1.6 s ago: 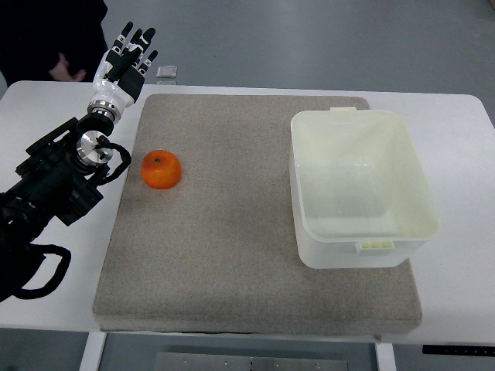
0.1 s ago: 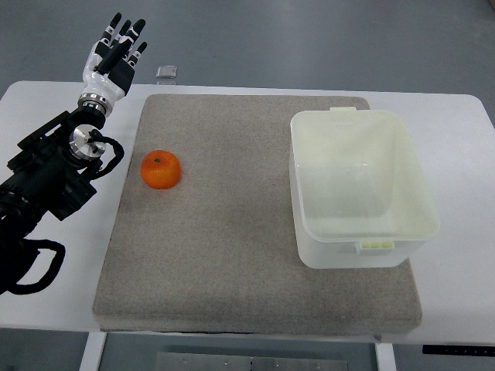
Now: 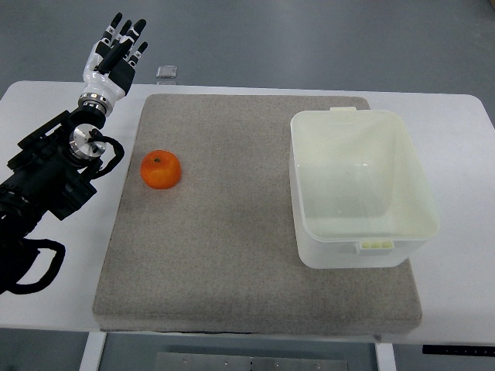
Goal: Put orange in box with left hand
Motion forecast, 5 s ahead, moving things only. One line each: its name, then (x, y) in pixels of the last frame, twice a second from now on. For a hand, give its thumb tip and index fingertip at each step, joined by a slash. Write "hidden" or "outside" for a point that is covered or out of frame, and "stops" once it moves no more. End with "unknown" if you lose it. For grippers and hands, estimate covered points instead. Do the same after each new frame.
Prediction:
black and white robot hand: (143, 21)/(120, 14) (164, 28)/(143, 10) (184, 45)/(169, 12) (183, 83)/(188, 37) (171, 124)/(199, 78) (164, 165)/(211, 126) (143, 181)/(194, 152) (137, 179)/(190, 153) (140, 184)/(195, 162) (142, 185)/(197, 164) (140, 188)/(190, 171)

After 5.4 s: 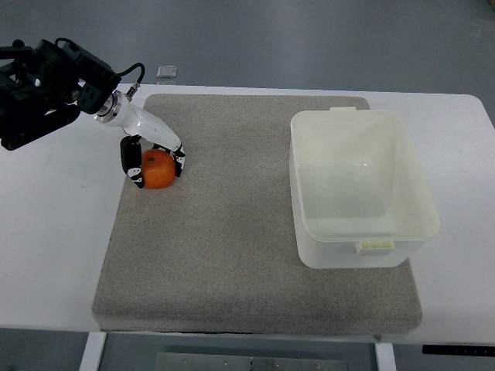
orange: (156, 169) (160, 131) (213, 116) (261, 107) (291, 120) (322, 134) (344, 146) (341, 165) (316, 163) (312, 162) (312, 162)
black and white robot hand: (142, 187)/(179, 175) (149, 150)/(183, 135) (199, 138)/(238, 122) (245, 131)/(288, 115) (273, 144)/(318, 130) (302, 157)/(349, 145) (323, 169)/(371, 158) (329, 166)/(397, 147) (324, 156)/(394, 132) (274, 86)/(328, 41) (240, 61)/(263, 15)

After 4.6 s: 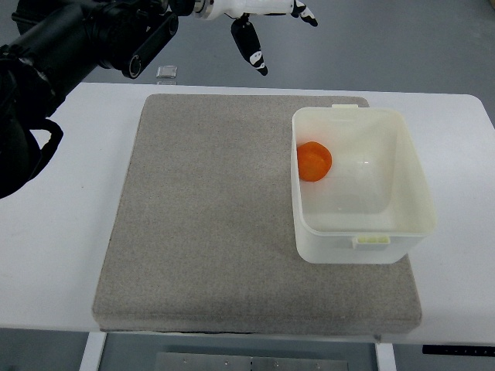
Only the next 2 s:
black and white robot hand: (265, 74)/(316, 25) (236, 58)/(254, 13) (207, 42)/(191, 2) (187, 30)/(167, 3) (179, 22)/(161, 0)

